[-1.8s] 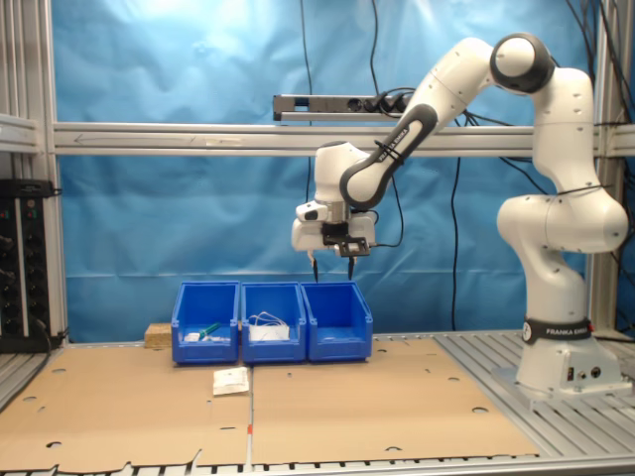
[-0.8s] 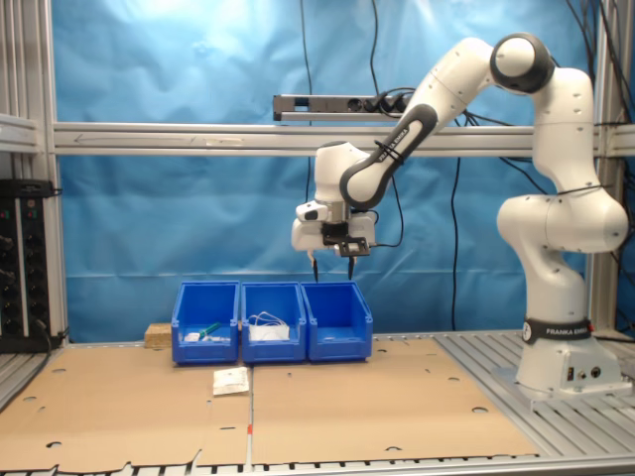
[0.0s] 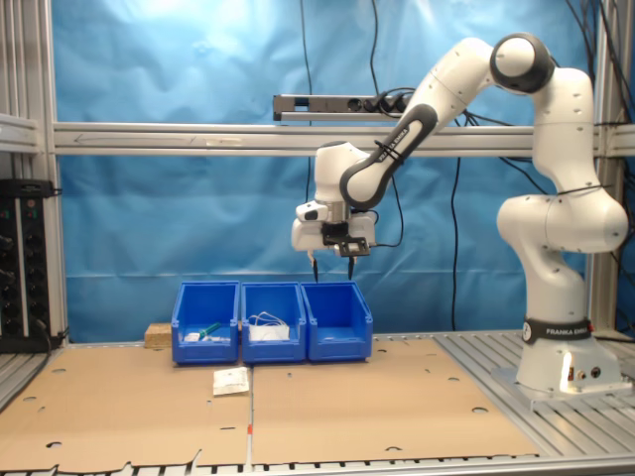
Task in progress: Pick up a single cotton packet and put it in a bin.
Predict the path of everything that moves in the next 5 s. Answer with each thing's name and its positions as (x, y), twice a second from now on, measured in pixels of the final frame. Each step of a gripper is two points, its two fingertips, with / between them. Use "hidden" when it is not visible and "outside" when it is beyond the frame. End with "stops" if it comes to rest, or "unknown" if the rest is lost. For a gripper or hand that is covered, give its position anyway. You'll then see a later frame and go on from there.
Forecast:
robot gripper: (316, 282)/(350, 280) (316, 282)/(350, 280) (316, 282)/(350, 280) (316, 282)/(350, 280) (316, 282)/(350, 280) (316, 282)/(350, 280) (316, 282)/(350, 280) (315, 282)/(349, 280) (308, 283)/(342, 282) (300, 288)/(334, 286) (293, 290)/(328, 289)

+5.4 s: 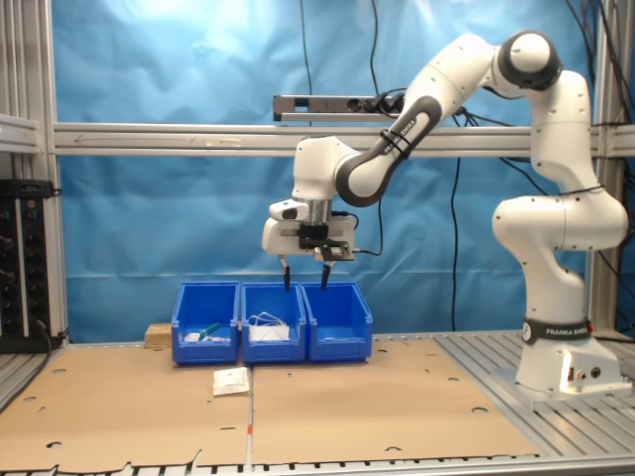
robot gripper: (288, 292)/(323, 291) (282, 292)/(319, 291) (275, 287)/(312, 287) (268, 284)/(306, 285) (267, 283)/(305, 285) (266, 278)/(304, 281) (261, 277)/(300, 280) (253, 284)/(292, 287) (246, 303)/(287, 304) (235, 328)/(277, 329) (224, 353)/(266, 354)

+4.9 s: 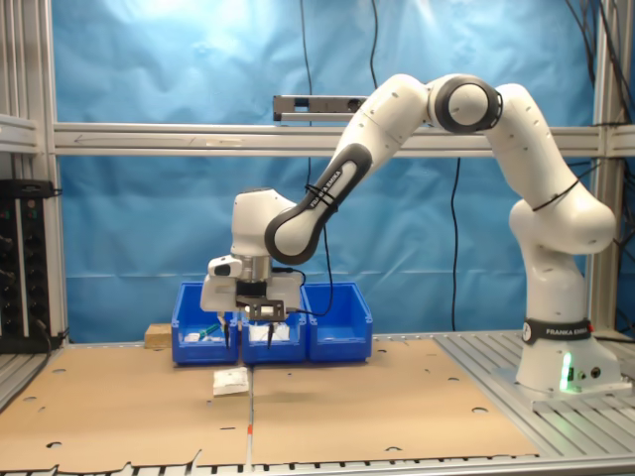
robot gripper: (227, 348)/(269, 349) (211, 375)/(253, 376) (204, 386)/(247, 387) (204, 385)/(246, 386) (203, 385)/(245, 386) (201, 384)/(243, 385) (199, 383)/(240, 385) (202, 383)/(242, 385) (204, 384)/(245, 386) stops

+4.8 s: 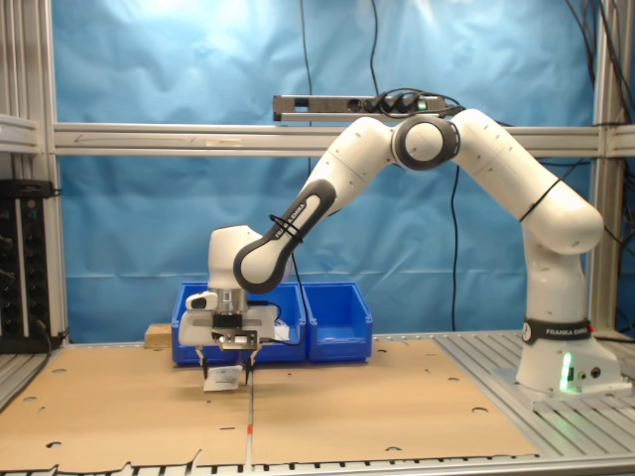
white cotton packet: (221, 378) (224, 378) (226, 376) (226, 376) (226, 376) (233, 361) (248, 330) (277, 288) (304, 269) (328, 268) (334, 269)
robot gripper: (206, 384)/(246, 386) (208, 384)/(245, 386) (221, 383)/(231, 384) (221, 383)/(231, 384) (221, 383)/(231, 384) (228, 364)/(238, 365) (242, 331)/(252, 331) (271, 288)/(281, 287) (299, 268)/(309, 267) (323, 267)/(332, 266) (328, 269)/(338, 268)

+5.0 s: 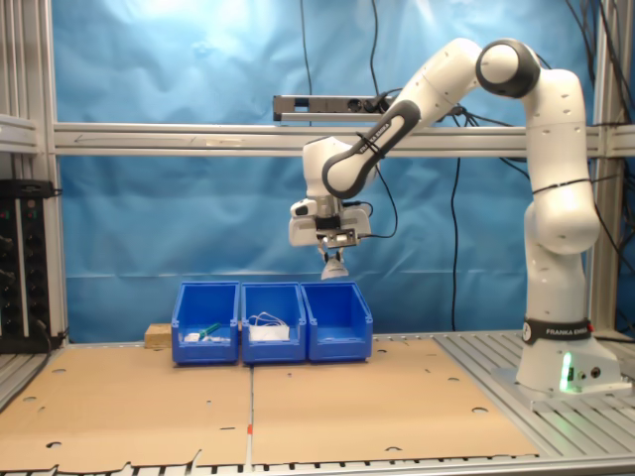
white cotton packet: (334, 269) (334, 270) (333, 283) (340, 322) (341, 331) stops
robot gripper: (328, 269)/(338, 268) (328, 270)/(338, 269) (327, 275)/(341, 273) (320, 276)/(348, 273) stops

